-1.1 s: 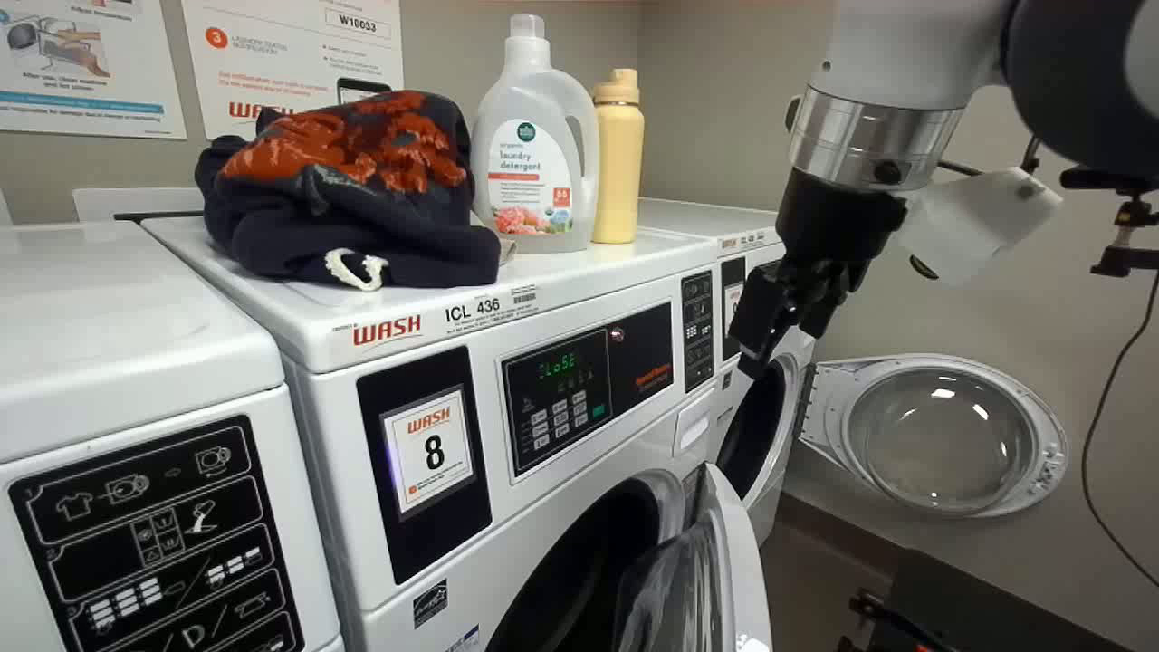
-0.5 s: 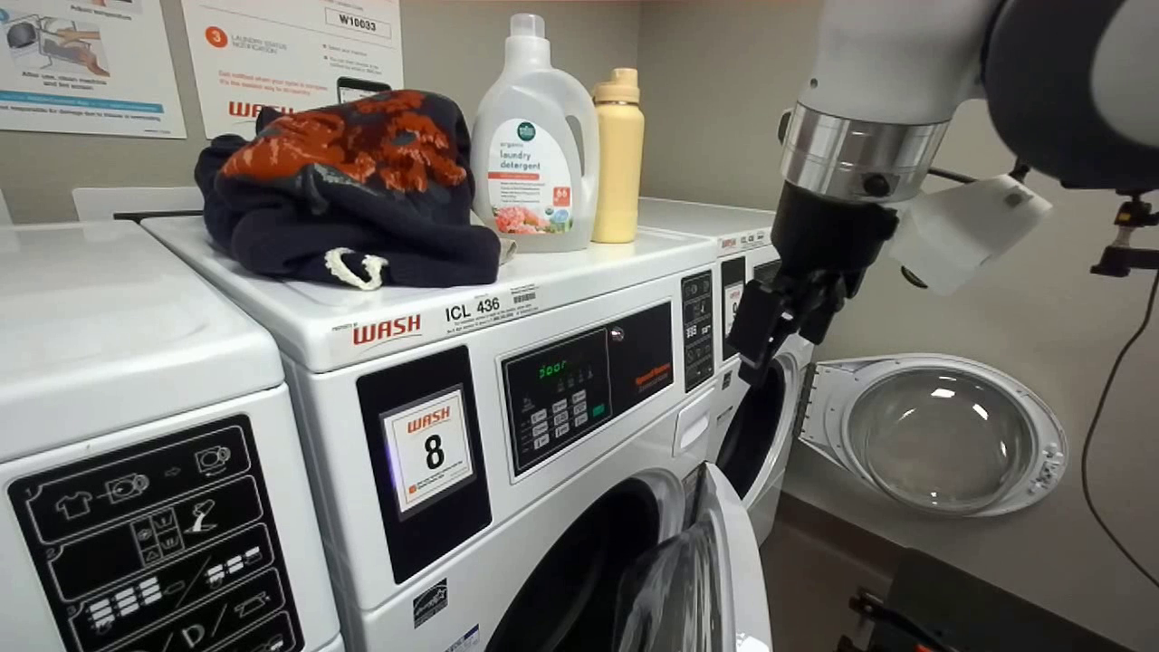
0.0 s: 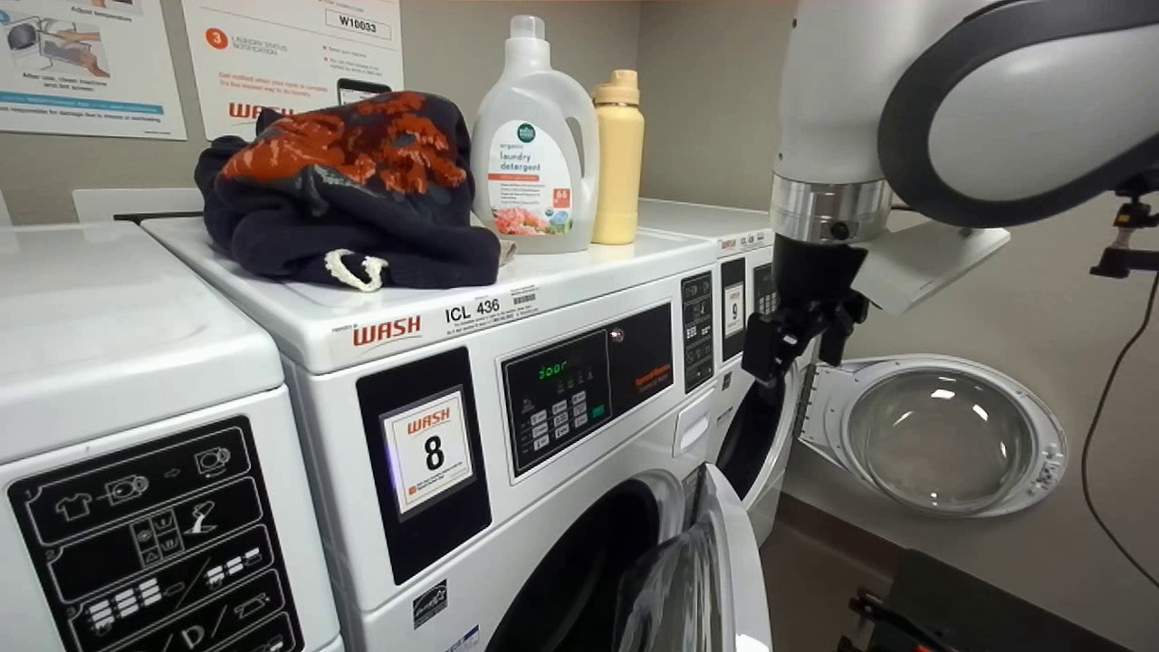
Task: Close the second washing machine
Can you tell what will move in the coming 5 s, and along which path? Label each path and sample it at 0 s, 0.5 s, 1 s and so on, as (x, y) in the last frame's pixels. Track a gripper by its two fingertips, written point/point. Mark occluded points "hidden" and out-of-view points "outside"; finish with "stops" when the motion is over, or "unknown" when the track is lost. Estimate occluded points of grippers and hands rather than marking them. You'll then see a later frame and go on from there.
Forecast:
round white washing machine door with glass window: (708, 609) (708, 609) (708, 609) (708, 609) (704, 609) (698, 610) (691, 610) (669, 612) (648, 612) (630, 610) (621, 607)
gripper: (822, 362)/(769, 398) (835, 402)/(780, 427) (820, 444)/(767, 462) (820, 492)/(768, 510) (839, 537)/(786, 560) (849, 573)/(797, 601) (824, 595)/(771, 626) (781, 602)/(728, 636) (757, 619)/outside (712, 621)/outside (680, 608)/outside

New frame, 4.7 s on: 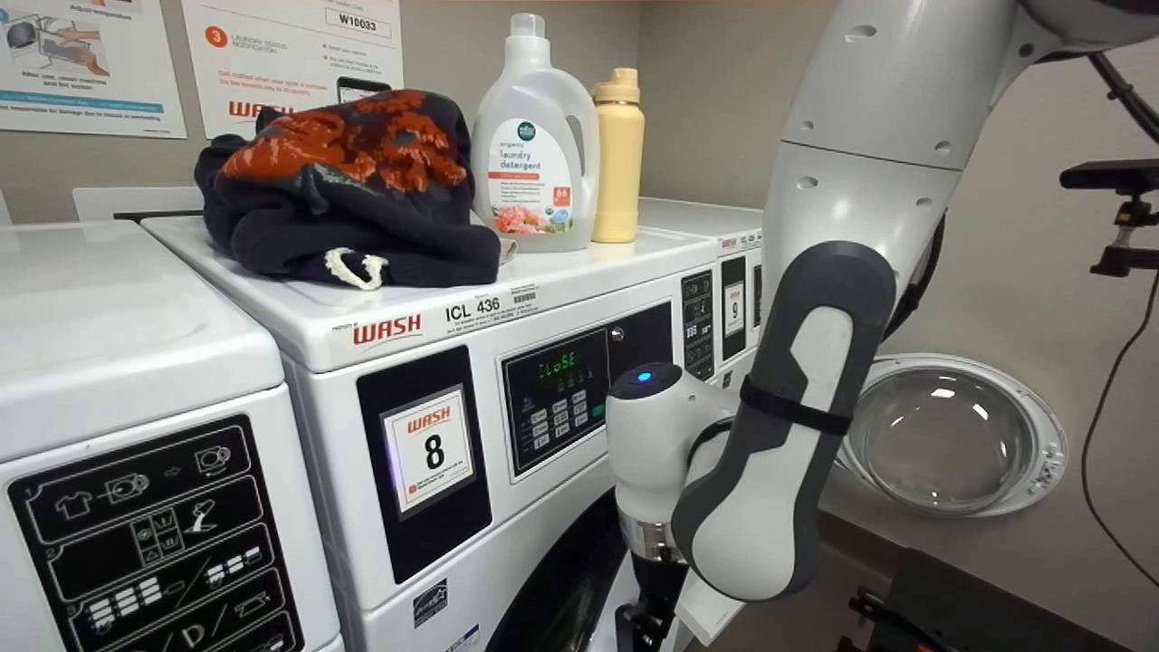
gripper: (699, 618)/outside (671, 602)/outside (638, 589)/(593, 642) (632, 578)/(582, 622) (645, 558)/(595, 598) (619, 554)/(568, 597) (611, 560)/(560, 606) (616, 557)/(566, 602) (636, 546)/(586, 591) (648, 512)/(598, 555) (654, 473)/(600, 511)

